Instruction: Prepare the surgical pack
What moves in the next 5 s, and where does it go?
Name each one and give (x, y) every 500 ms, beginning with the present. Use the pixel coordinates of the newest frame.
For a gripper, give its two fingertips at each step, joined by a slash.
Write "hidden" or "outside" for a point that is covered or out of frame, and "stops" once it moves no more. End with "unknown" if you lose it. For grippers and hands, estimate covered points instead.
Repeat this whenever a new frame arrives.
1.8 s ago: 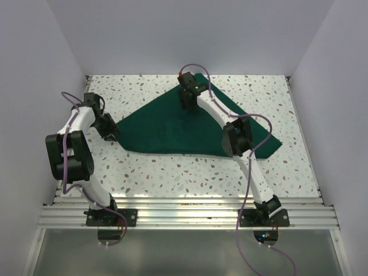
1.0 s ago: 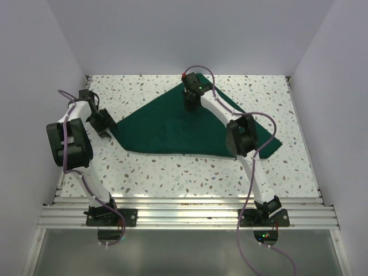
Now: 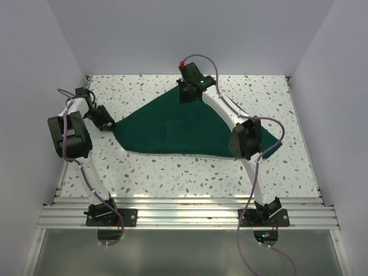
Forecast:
green surgical drape: (195, 123) (195, 123) (195, 123) (195, 123) (195, 123) (195, 123) (195, 123) (196, 123) (197, 123) (199, 122) (204, 122)
robot's left gripper: (113, 130)/(117, 126) (115, 127)/(115, 127) (116, 129)/(116, 129) (117, 123)/(117, 123) (118, 124)/(118, 124) (120, 121)/(120, 121) (121, 121)/(121, 121) (121, 120)/(122, 120) (125, 118)/(125, 118) (135, 108)/(135, 108) (157, 105)/(157, 105)
robot's right gripper: (179, 102)/(179, 102) (156, 136)/(156, 136) (161, 144)/(161, 144) (161, 147)/(161, 147) (157, 142)/(157, 142) (156, 144)/(156, 144) (160, 147)/(160, 147) (160, 155)/(160, 155) (160, 155)/(160, 155) (200, 126)/(200, 126) (235, 142)/(235, 142)

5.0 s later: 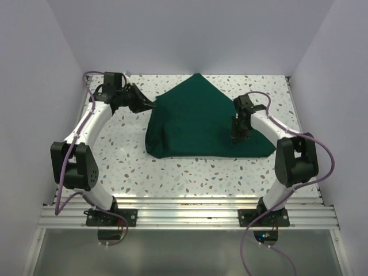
green surgical drape: (204, 122) (208, 122) stops
robot's left gripper: (155, 106)/(155, 106) (182, 102)/(182, 102) (203, 108)/(203, 107) (211, 114)/(211, 114) (213, 124)/(214, 123) (211, 123)/(214, 121) (204, 123)/(216, 114) (202, 113)/(208, 109) (202, 116)/(208, 113) (206, 123)/(212, 120) (206, 133)/(216, 127)
robot's right gripper: (235, 142)/(235, 142) (234, 147)/(234, 147) (234, 147)/(234, 147) (233, 147)/(233, 147) (233, 147)/(233, 147) (233, 140)/(233, 140) (224, 143)/(224, 143) (223, 149)/(223, 149) (222, 152)/(222, 152) (226, 143)/(226, 143) (228, 154)/(228, 154)

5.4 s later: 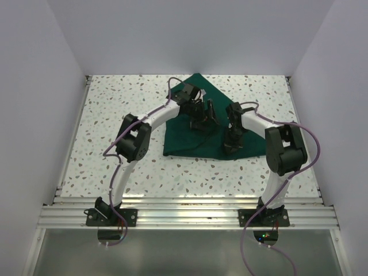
green surgical drape: (211, 122) (211, 122) (211, 122) (211, 122) (211, 122) (211, 122) (211, 122) (211, 122) (208, 122) (202, 121) (196, 120)
robot's left gripper: (206, 129)/(219, 124) (207, 125)/(217, 121) (171, 110)/(187, 106) (169, 115)/(184, 112) (168, 115)/(183, 112) (165, 117)/(179, 113) (165, 119)/(179, 115) (162, 124)/(177, 119) (157, 123)/(171, 117) (145, 125)/(160, 118) (147, 135)/(161, 128)
robot's right gripper: (227, 154)/(227, 154) (229, 150)/(229, 150) (268, 141)/(273, 145) (237, 151)/(237, 151) (245, 155)/(245, 155) (261, 154)/(263, 155) (275, 141)/(284, 150) (275, 142)/(280, 146) (273, 140)/(273, 140) (256, 111)/(256, 111) (201, 104)/(201, 104)

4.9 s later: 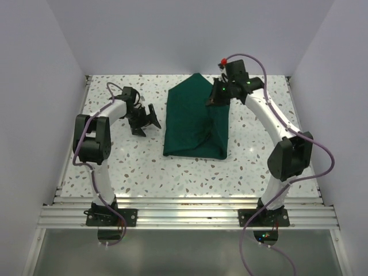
green surgical drape: (197, 120) (193, 119) (193, 119) (191, 119) stops
robot's left gripper: (146, 135)/(161, 128) (153, 137)/(166, 130) (153, 138)/(167, 130) (148, 139)/(161, 130) (151, 119)/(159, 114) (170, 119)/(174, 117) (172, 122)/(176, 119) (170, 133)/(174, 130) (169, 134)/(173, 131) (168, 134)/(173, 131) (163, 111)/(169, 107)
robot's right gripper: (207, 104)/(207, 104) (181, 109)/(181, 109) (173, 123)/(173, 123) (166, 126)/(169, 126) (182, 124)/(182, 124) (172, 135)/(172, 135) (174, 148)/(174, 148) (177, 143)/(177, 143) (200, 152)/(200, 152) (213, 153)/(213, 153) (210, 110)/(210, 110)

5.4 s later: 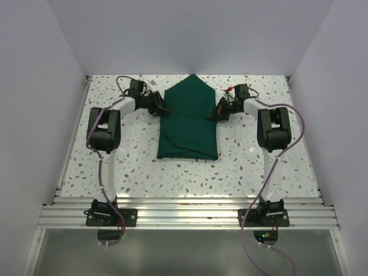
green surgical drape: (189, 120) (189, 120) (189, 120) (189, 120) (189, 120) (189, 120) (189, 120) (189, 120) (189, 119) (188, 123) (188, 132)
robot's left gripper: (168, 113)/(172, 111) (171, 111)/(174, 107) (172, 107)/(174, 103) (168, 98)/(169, 94) (162, 90)/(165, 82) (160, 92)/(167, 85) (165, 94)/(171, 89) (167, 93)/(167, 93) (166, 91)/(166, 91) (162, 97)/(162, 97) (160, 114)/(160, 114)
robot's right gripper: (207, 119)/(207, 119) (207, 115)/(207, 115) (207, 110)/(207, 110) (212, 99)/(212, 99) (216, 89)/(216, 91) (220, 92)/(222, 94) (208, 94)/(211, 96) (209, 95)/(209, 95) (210, 95)/(210, 95) (208, 96)/(208, 96) (212, 114)/(212, 114)

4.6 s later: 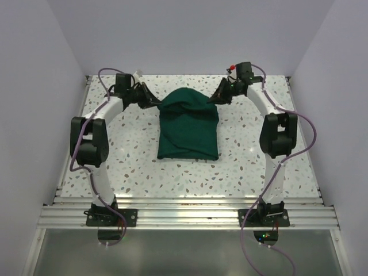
green surgical drape: (188, 125) (188, 134) (189, 142) (189, 145) (189, 145) (189, 144) (189, 143) (189, 144) (188, 146) (189, 149) (189, 150)
robot's left gripper: (161, 103)/(161, 103) (159, 119)/(159, 119) (160, 137)/(160, 137) (159, 139)/(160, 139) (160, 140)/(160, 140) (160, 142)/(161, 141) (160, 142)/(161, 141) (152, 142)/(161, 139) (143, 141)/(151, 138) (152, 135)/(157, 133) (158, 132)/(162, 130)
robot's right gripper: (208, 103)/(209, 103) (212, 118)/(212, 118) (213, 138)/(213, 139) (208, 115)/(218, 119) (193, 125)/(203, 128) (188, 120)/(193, 123) (185, 117)/(186, 118) (194, 130)/(194, 130) (203, 156)/(203, 156) (204, 164)/(204, 164) (209, 156)/(213, 157)

